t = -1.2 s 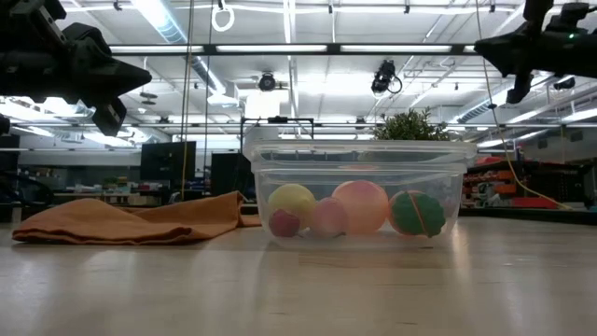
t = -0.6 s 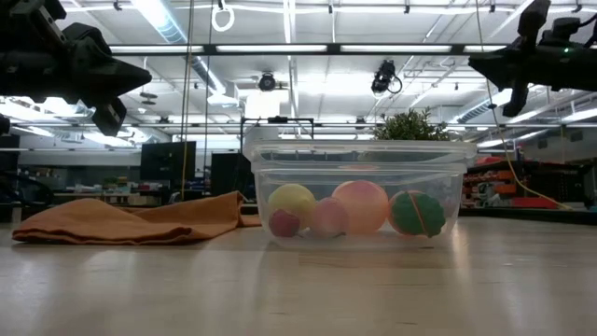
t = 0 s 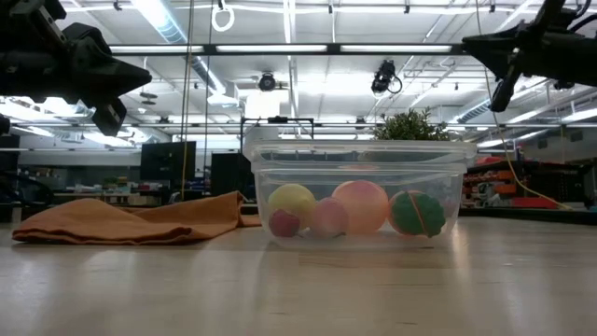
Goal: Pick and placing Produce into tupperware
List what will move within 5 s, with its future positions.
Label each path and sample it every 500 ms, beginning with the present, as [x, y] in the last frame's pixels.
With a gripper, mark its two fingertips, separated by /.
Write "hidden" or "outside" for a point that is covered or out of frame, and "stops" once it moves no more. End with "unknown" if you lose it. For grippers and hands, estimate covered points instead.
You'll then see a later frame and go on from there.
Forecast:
robot's right gripper: [459, 47]/[459, 47] [482, 11]/[482, 11] [481, 23]/[481, 23] [481, 49]/[481, 49] [472, 62]/[472, 62] [472, 75]/[472, 75] [475, 88]/[475, 88] stops

